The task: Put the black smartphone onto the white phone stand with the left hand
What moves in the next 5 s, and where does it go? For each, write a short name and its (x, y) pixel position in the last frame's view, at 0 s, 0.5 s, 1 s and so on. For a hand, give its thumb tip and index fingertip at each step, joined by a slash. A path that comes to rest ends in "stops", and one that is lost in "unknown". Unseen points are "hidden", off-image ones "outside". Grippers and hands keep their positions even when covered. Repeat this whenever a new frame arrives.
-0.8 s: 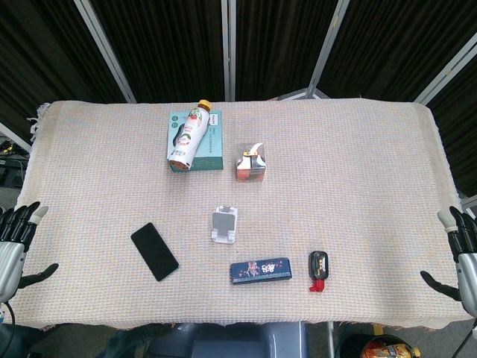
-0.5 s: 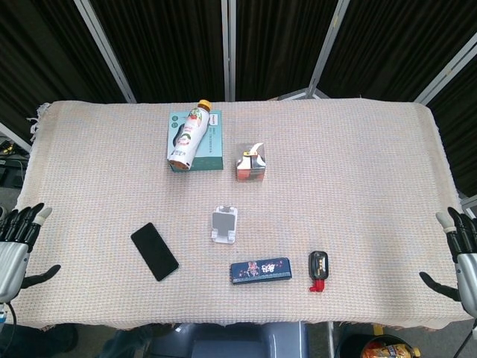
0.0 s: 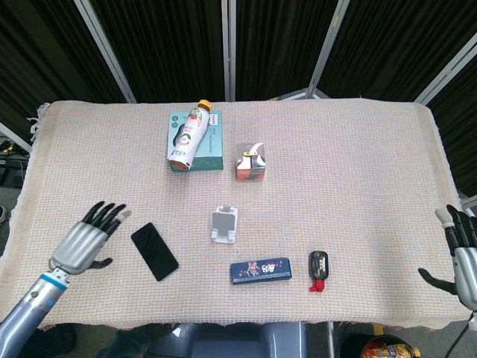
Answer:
black smartphone: (154, 251) (154, 251) (154, 251) (153, 251) (151, 236) (183, 200) (204, 203) (218, 206) (223, 209) (225, 212) (225, 215)
left hand: (112, 260)/(130, 212) (144, 265)/(180, 237) (145, 271)/(181, 247) (147, 266)/(175, 248) (145, 254)/(172, 236) (169, 211)/(199, 199) (190, 209)/(219, 203) (203, 211)/(232, 206) (209, 213)/(239, 208) (210, 216)/(243, 212) (211, 216)/(247, 214)
right hand: (419, 269)/(437, 210) (425, 267)/(445, 209) (431, 266)/(454, 209) (430, 266)/(452, 208) (430, 266)/(453, 209) (434, 266)/(458, 207) (434, 266)/(458, 208) (439, 265)/(464, 208) (443, 265)/(468, 209) stops

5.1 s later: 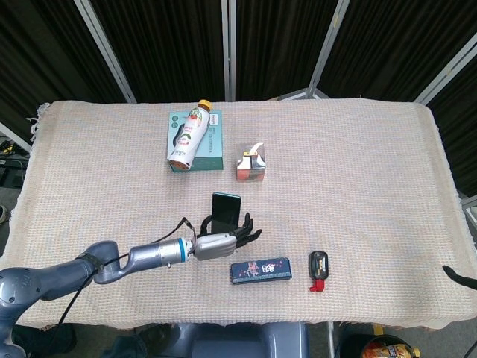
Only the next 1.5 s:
left hand: (211, 216)/(248, 214) (205, 213)/(251, 220) (172, 206)/(213, 203) (113, 222)/(113, 172)
right hand: (443, 266)/(469, 210) (443, 267)/(468, 210) (437, 269)/(463, 210) (429, 270)/(452, 211)

